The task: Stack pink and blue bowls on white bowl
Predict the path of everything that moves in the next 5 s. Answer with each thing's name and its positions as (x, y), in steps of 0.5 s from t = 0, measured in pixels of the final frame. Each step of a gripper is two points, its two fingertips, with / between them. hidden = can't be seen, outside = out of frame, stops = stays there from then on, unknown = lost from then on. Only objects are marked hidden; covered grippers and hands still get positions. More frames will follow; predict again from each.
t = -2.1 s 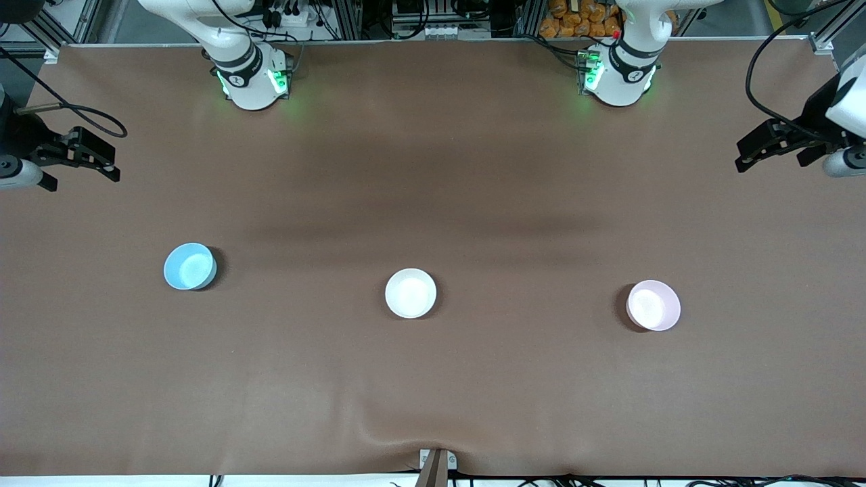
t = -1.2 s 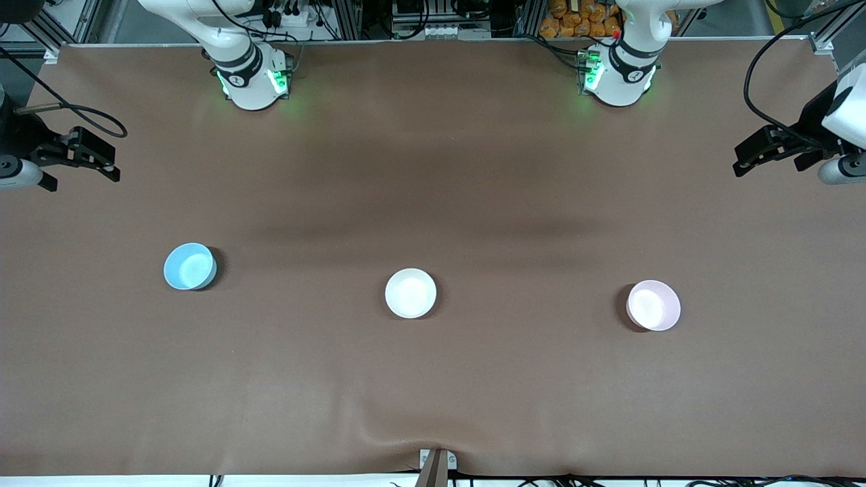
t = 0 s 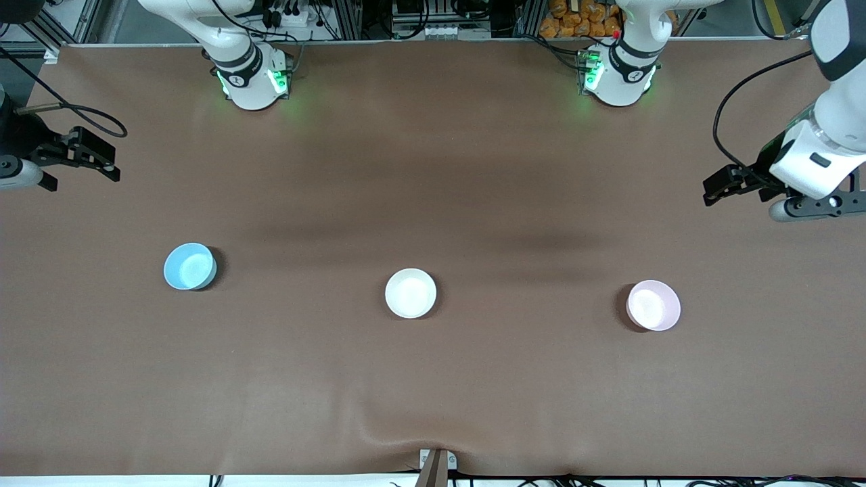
pink bowl: (654, 306) (654, 306) (654, 306) (654, 306) (654, 306) (654, 306) (650, 297) (621, 284) (565, 266) (495, 254) (443, 257)
robot's left gripper: (709, 201)/(759, 197) (694, 219)/(741, 215) (692, 248)/(734, 243) (676, 282)/(714, 277) (672, 297)/(706, 292) (667, 299)/(687, 295) (672, 298)/(673, 298) (647, 283)/(649, 283) (588, 265)/(589, 265) (519, 252)/(520, 252) (459, 253)/(460, 253)

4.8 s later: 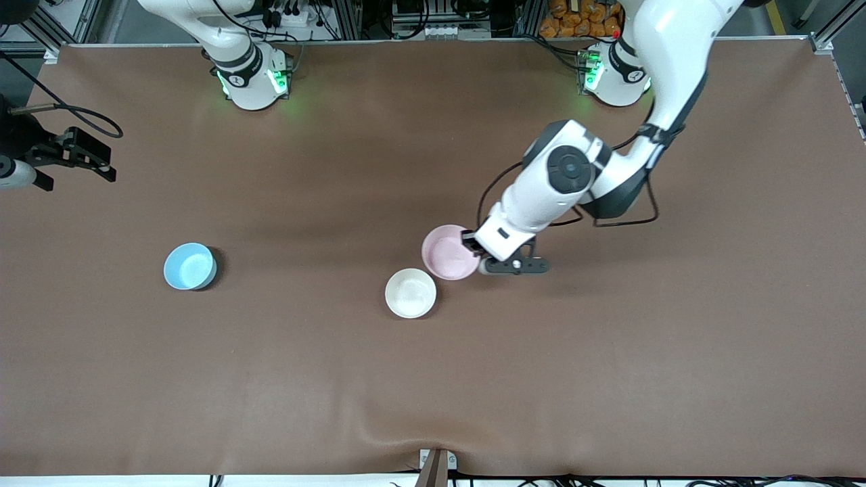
pink bowl: (451, 252) (429, 267) (415, 279) (410, 288) stops
robot's left gripper: (474, 252)/(475, 252) (444, 261)/(445, 261) (439, 280)/(440, 280) (433, 285)/(434, 285) (432, 286)/(433, 286) (430, 288)/(434, 288) (438, 292)/(471, 288) (558, 281)/(603, 269) (675, 240)/(724, 225) (729, 215)/(778, 198) (751, 203)/(803, 189)
robot's right gripper: (55, 185)/(112, 177) (55, 185)/(112, 177) (55, 185)/(112, 177) (55, 185)/(112, 177) (54, 185)/(111, 177) (54, 185)/(111, 177) (51, 186)/(108, 178) (42, 215)/(94, 213) (76, 250)/(119, 250) (116, 261)/(152, 260) (148, 270)/(171, 268)

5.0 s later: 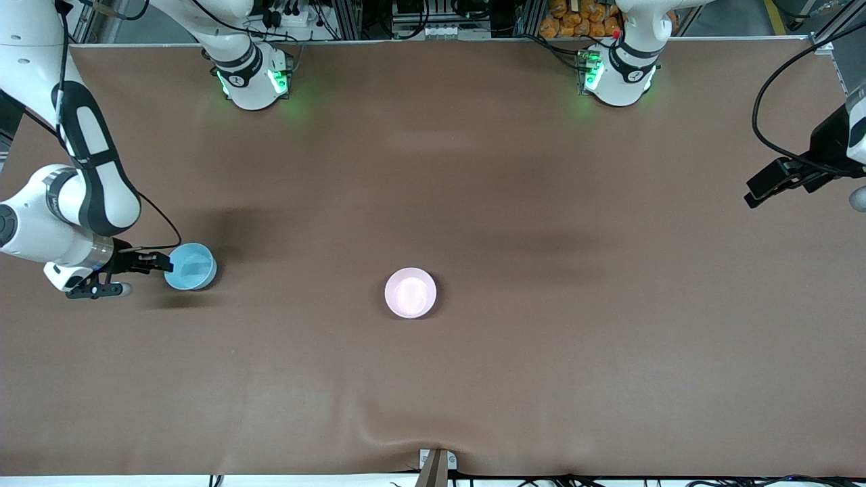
blue bowl: (189, 266) (190, 267) (192, 268) (205, 268) (262, 274) (343, 279) (398, 284) (407, 287) stops
robot's left gripper: (750, 203)/(802, 189) (755, 200)/(808, 187) (749, 189)/(802, 179) (731, 182)/(784, 176) (730, 182)/(783, 176) (733, 182)/(785, 176) (737, 183)/(789, 177) (741, 184)/(793, 177) stops
robot's right gripper: (147, 270)/(171, 268) (158, 271)/(168, 270) (166, 271)/(168, 270) (179, 268)/(180, 268) (234, 273)/(235, 273) (322, 270)/(322, 270) (377, 274)/(378, 275) (386, 276)/(387, 276) (391, 279)/(391, 280) (390, 283)/(391, 284) (373, 278)/(395, 287)

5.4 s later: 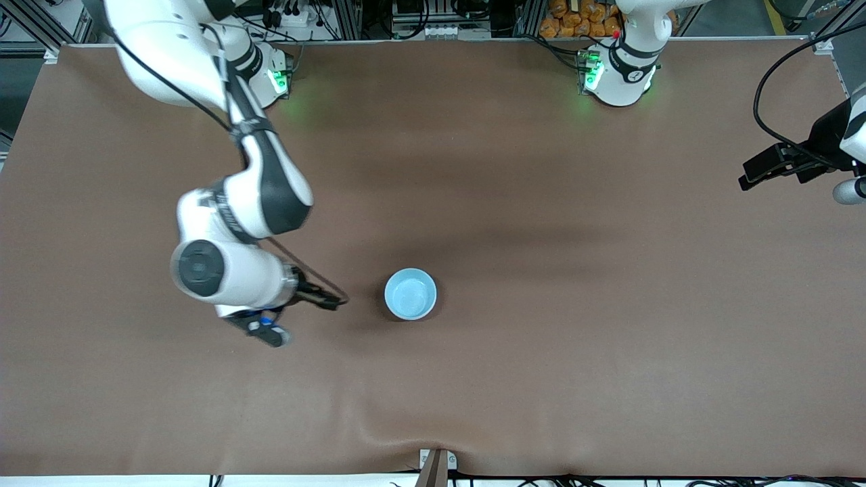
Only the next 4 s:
robot's left gripper: (744, 186)/(796, 178) (744, 187)/(796, 180) (743, 187)/(795, 180) (741, 187)/(793, 180) (744, 187)/(797, 180) (744, 187)/(797, 180) (744, 187)/(797, 180) (744, 185)/(797, 178) (724, 178)/(777, 175)
robot's right gripper: (298, 281)/(334, 298) (175, 268)/(217, 277) (110, 225)/(159, 230) (103, 190)/(153, 192) (75, 186)/(130, 189) stops

